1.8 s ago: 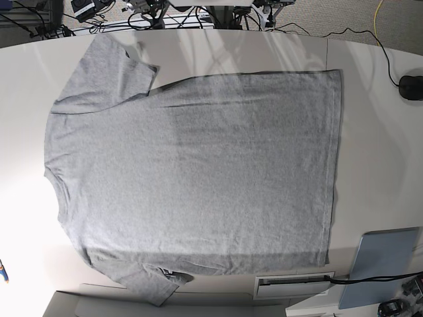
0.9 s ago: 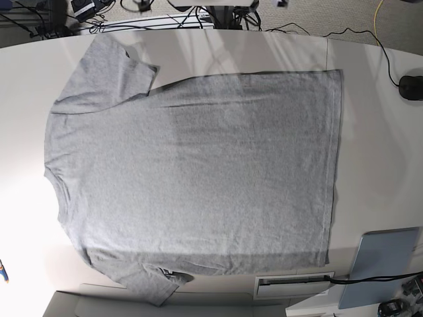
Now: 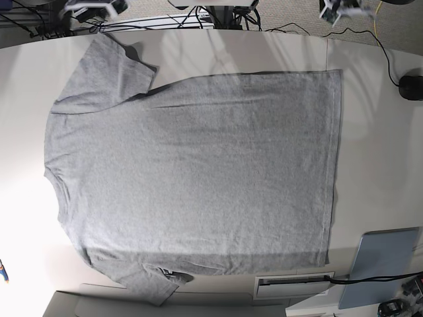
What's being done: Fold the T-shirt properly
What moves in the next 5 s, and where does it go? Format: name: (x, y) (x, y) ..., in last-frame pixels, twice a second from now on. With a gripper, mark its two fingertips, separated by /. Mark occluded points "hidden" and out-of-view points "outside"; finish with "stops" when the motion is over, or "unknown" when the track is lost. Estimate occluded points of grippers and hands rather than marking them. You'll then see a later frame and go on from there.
grey T-shirt: (190, 172) (190, 172) (190, 172) (190, 172) (190, 172) (190, 172) (190, 172) (190, 172) (193, 171) (197, 159) (200, 140)
robot's left gripper: (332, 21)/(324, 16) (332, 78)/(321, 63) (328, 84)/(320, 69) (331, 99)/(322, 85) (324, 86)/(323, 84) (324, 85)/(323, 84) (324, 85)/(323, 84) (324, 85)/(324, 84) (324, 86)/(324, 84) (339, 65)/(339, 64) (345, 32)/(344, 31)
robot's right gripper: (105, 10)/(100, 13) (60, 65)/(54, 69) (54, 85)/(34, 97) (61, 66)/(47, 82) (60, 65)/(51, 84) (65, 62)/(56, 81) (73, 58)/(66, 77) (82, 78)/(75, 97) (84, 85)/(84, 86) (81, 70)/(81, 71) (74, 39)/(73, 40)

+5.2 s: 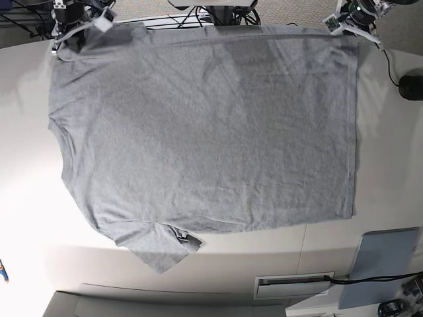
grey T-shirt: (201, 132) (204, 157) (208, 160) (208, 161) (208, 162) (208, 163) (208, 163) (207, 162) (207, 159) (202, 146) (196, 124)
robot's left gripper: (346, 35)/(345, 34) (356, 75)/(355, 74) (350, 105)/(348, 104) (349, 109)/(348, 108) (352, 132)/(350, 131) (352, 135)/(351, 134) (357, 138)/(342, 129) (342, 130)/(342, 130) (328, 119)/(327, 119) (321, 94)/(320, 94) (319, 69)/(319, 69)
robot's right gripper: (72, 45)/(71, 46) (67, 96)/(67, 97) (76, 130)/(75, 131) (87, 149)/(86, 150) (83, 146)/(82, 147) (82, 146)/(81, 147) (82, 142)/(72, 152) (65, 147)/(65, 147) (71, 118)/(71, 118) (66, 98)/(65, 98) (60, 58)/(59, 58)

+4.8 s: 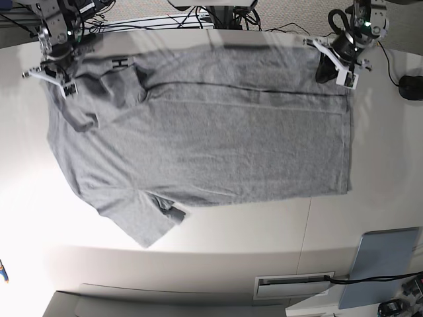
grey T-shirt: (197, 129) (194, 117) (196, 115) stops
robot's left gripper: (319, 76)/(318, 76) (319, 67)/(318, 67) (320, 64)/(320, 63) (347, 144)/(328, 139) (356, 177)/(339, 177) (349, 173)/(338, 173) (343, 176)/(341, 176) (358, 177)/(339, 177) (344, 175)/(339, 175) stops
robot's right gripper: (65, 71)/(64, 72) (53, 59)/(53, 59) (45, 89)/(45, 89) (56, 129)/(35, 136) (75, 140)/(54, 146) (75, 139)/(54, 145) (70, 149)/(49, 154) (71, 155)/(51, 160) (71, 154)/(51, 159) (70, 176)/(51, 181) (85, 184)/(68, 191)

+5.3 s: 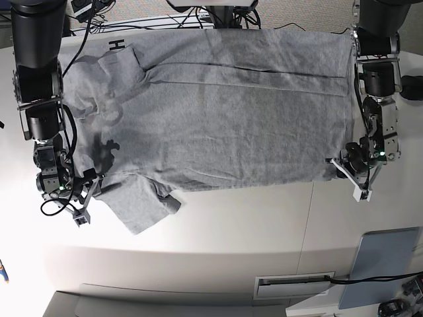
grey T-shirt: (197, 113) (198, 114) (197, 110) (196, 98) (196, 90) (196, 87) (195, 83) stops
robot's left gripper: (343, 174)/(342, 174) (344, 177)/(342, 177) (345, 171)/(344, 171) (358, 146)/(357, 146) (354, 128)/(352, 128) (354, 122)/(352, 122) (353, 115)/(352, 114) (354, 112)/(352, 111) (354, 112)/(353, 111) (372, 111)/(353, 106) (362, 114)/(343, 110)
robot's right gripper: (98, 181)/(81, 187) (88, 181)/(87, 182) (65, 175)/(64, 176) (57, 157)/(56, 157) (56, 121)/(56, 122) (46, 110)/(45, 110) (42, 98)/(41, 98) (41, 93)/(41, 93) (50, 92)/(38, 97) (57, 105)/(44, 111) (75, 139)/(62, 142)

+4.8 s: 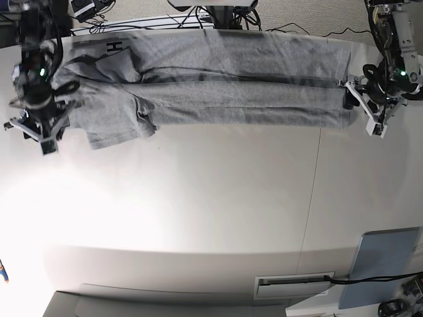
robot's right gripper: (61, 131)/(48, 135) (87, 139)/(76, 140) (98, 136)/(89, 138) (92, 137)/(91, 137) (91, 148)/(91, 148) (102, 140)/(85, 145) (106, 141)/(95, 144) (102, 142)/(100, 142) (101, 138)/(100, 138) (120, 79)/(118, 80) (135, 53)/(134, 54)

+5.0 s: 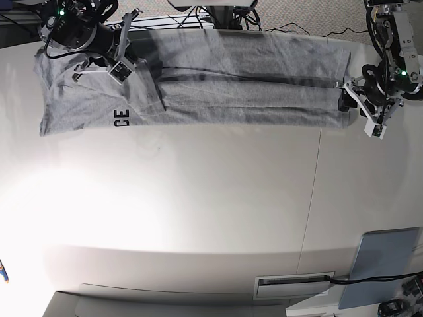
grey T-shirt: (194, 81) (194, 81) (194, 81) (194, 81) (194, 81) (202, 82) (220, 83) (193, 81) (181, 81) (176, 81) (176, 81)
robot's left gripper: (362, 115)/(342, 110) (362, 115)/(342, 110) (362, 117)/(342, 113) (359, 99)/(341, 98) (335, 93)/(324, 94) (339, 97)/(337, 97) (341, 105)/(338, 105) (263, 89)/(260, 88) (216, 87)/(213, 85) (201, 94)/(182, 79) (216, 95)/(212, 92)
robot's right gripper: (135, 53)/(134, 54) (144, 45)/(132, 59) (125, 70)/(112, 83) (123, 73)/(109, 85) (123, 73)/(109, 85) (111, 84)/(97, 97) (76, 97)/(61, 105) (79, 99)/(63, 107) (78, 99)/(63, 107) (79, 99)/(63, 107) (74, 99)/(59, 108)

